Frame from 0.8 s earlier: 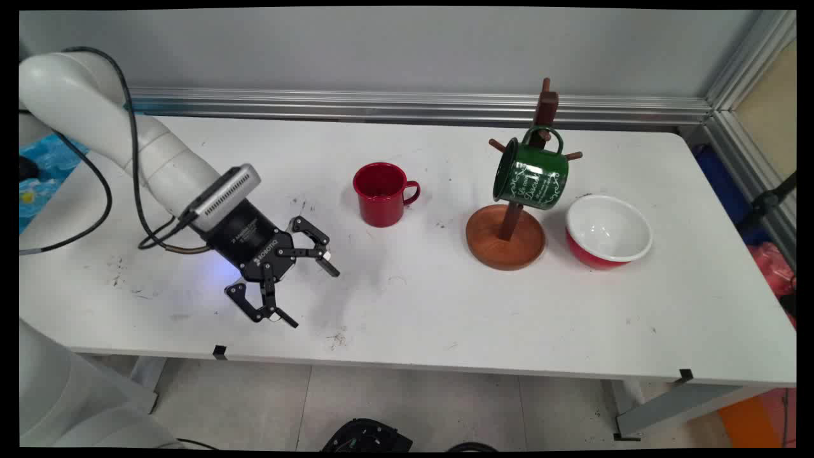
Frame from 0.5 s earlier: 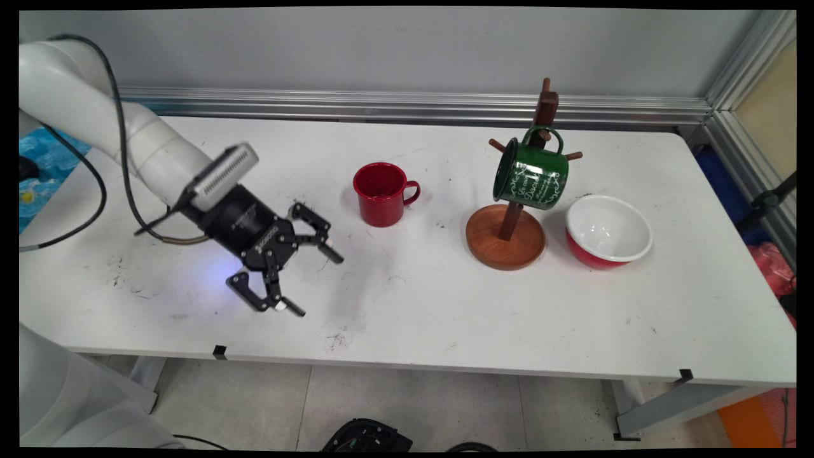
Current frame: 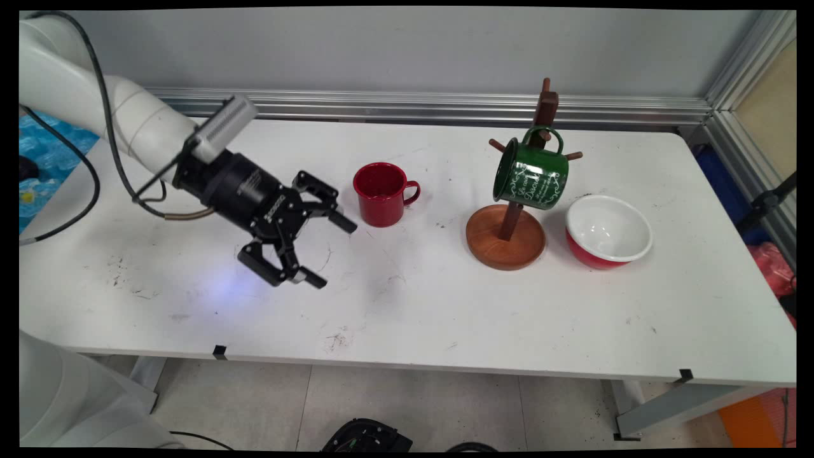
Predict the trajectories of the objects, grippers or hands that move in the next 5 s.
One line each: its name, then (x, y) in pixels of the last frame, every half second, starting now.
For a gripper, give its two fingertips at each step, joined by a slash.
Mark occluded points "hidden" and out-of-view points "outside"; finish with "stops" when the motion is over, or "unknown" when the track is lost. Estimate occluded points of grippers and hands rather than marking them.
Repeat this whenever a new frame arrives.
robot gripper: (354, 230)/(323, 285) (386, 202)/(370, 254) (421, 192)/(416, 238) (456, 182)/(459, 223) (484, 173)/(493, 212) (503, 175)/(510, 215) (519, 179)/(527, 218) (531, 186)/(536, 211) (541, 193)/(543, 202) stops

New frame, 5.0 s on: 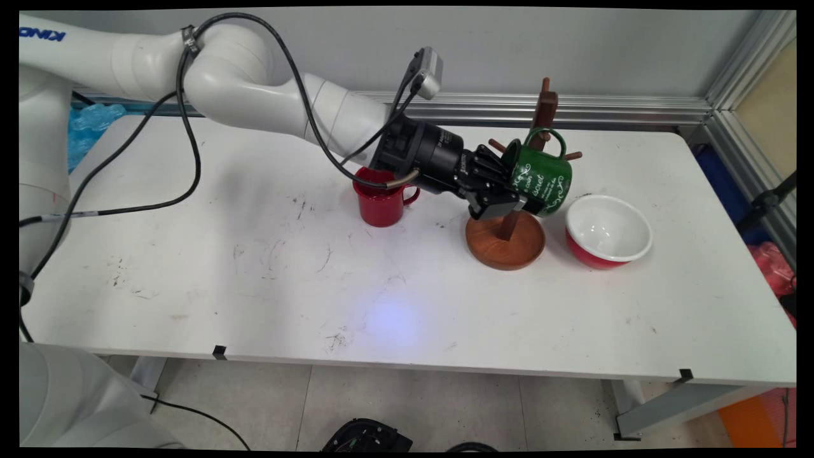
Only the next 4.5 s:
green mug with white lettering: (537, 177) (539, 183) (530, 196) (511, 205) (463, 212) (420, 222) (377, 231) (341, 238) (326, 245) (330, 257)
robot gripper: (539, 198)/(542, 207) (540, 206)/(541, 215) (528, 221)/(529, 230) (506, 231)/(506, 240) (458, 238)/(457, 247) (415, 244)/(412, 253) (373, 250)/(368, 259) (337, 256)/(331, 265) (323, 264)/(318, 273) (328, 276)/(323, 285)

